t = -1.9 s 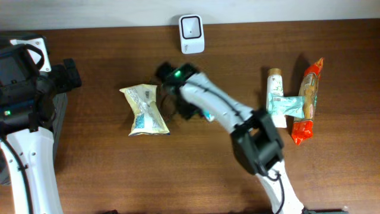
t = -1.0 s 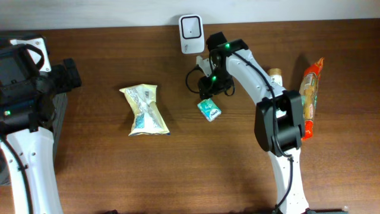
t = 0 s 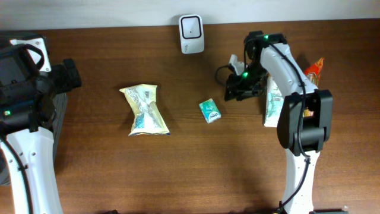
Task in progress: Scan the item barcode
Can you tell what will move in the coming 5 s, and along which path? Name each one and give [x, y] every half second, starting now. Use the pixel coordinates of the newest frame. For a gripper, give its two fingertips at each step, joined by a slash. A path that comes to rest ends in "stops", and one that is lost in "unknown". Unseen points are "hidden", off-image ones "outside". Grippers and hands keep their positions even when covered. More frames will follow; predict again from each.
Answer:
small teal tissue pack: [210, 111] [205, 106] [200, 101] [196, 90] [202, 58] [222, 37] [220, 37] hidden hidden hidden hidden
robot's right gripper: [223, 100]/[233, 100] [212, 113]/[219, 113] [210, 116]/[210, 116] [199, 91]/[199, 91] [202, 57]/[202, 57] [223, 45]/[223, 45] [203, 40]/[203, 40] [187, 9]/[187, 9] [195, 28]/[196, 28] [194, 25]/[194, 25] [200, 27]/[200, 27]

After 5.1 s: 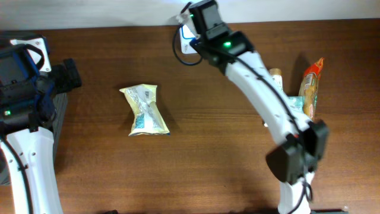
pale yellow snack bag: [145, 111] [145, 111] [145, 111] [145, 111] [148, 115] [151, 123] [150, 123] [149, 124] [148, 124] [156, 123] [167, 124]
robot's right gripper: [207, 30]/[207, 30] [290, 89]/[291, 89] [254, 69]/[272, 71] [141, 103]/[152, 97] [142, 136]/[155, 129] [174, 121]/[188, 115] [158, 90]/[175, 75] [150, 118]/[164, 108] [151, 118]/[155, 116] [183, 92]/[183, 92] [181, 116]/[200, 108]

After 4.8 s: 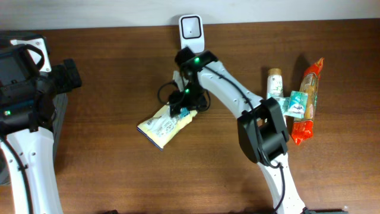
pale yellow snack bag: [167, 124] [168, 124] [169, 119] [174, 97] [198, 65] [218, 44] [225, 43] [231, 46] [237, 48] [220, 17] [205, 19]
robot's right gripper: [170, 117]/[187, 114] [190, 92]/[207, 84] [167, 118]/[180, 113] [170, 113]/[170, 113] [208, 52]/[208, 52] [233, 38]/[233, 38] [231, 38]/[231, 38] [265, 38]/[265, 38] [259, 50]/[259, 50] [223, 3]/[224, 3] [201, 15]/[201, 15]

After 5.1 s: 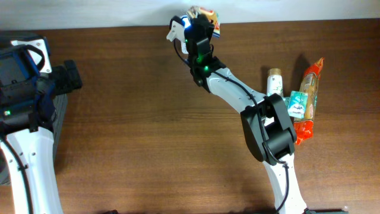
pale yellow snack bag: [203, 21] [206, 18] [203, 18] [203, 20] [215, 33] [275, 69] [289, 86] [291, 86] stops
robot's right gripper: [202, 12]/[202, 12] [204, 7]/[204, 7] [198, 11]/[198, 11] [199, 12]/[199, 12] [228, 26]/[228, 26] [313, 66]/[314, 66] [311, 86]/[315, 88] [328, 63]/[344, 73] [279, 78]/[313, 69] [278, 84]/[313, 74] [288, 49]/[331, 39]

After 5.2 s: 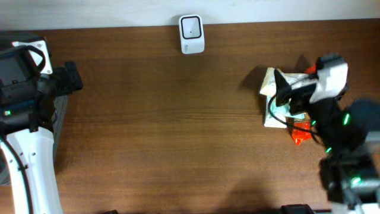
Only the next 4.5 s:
robot's left gripper: [34, 76]/[71, 67] [34, 76]/[71, 67] [34, 76]/[71, 67] [34, 76]/[71, 67] [59, 90]/[99, 87] [86, 131]/[121, 131] [89, 136]/[123, 136] stops
robot's right gripper: [275, 73]/[315, 61] [266, 126]/[299, 120] [262, 131]/[294, 126] stops

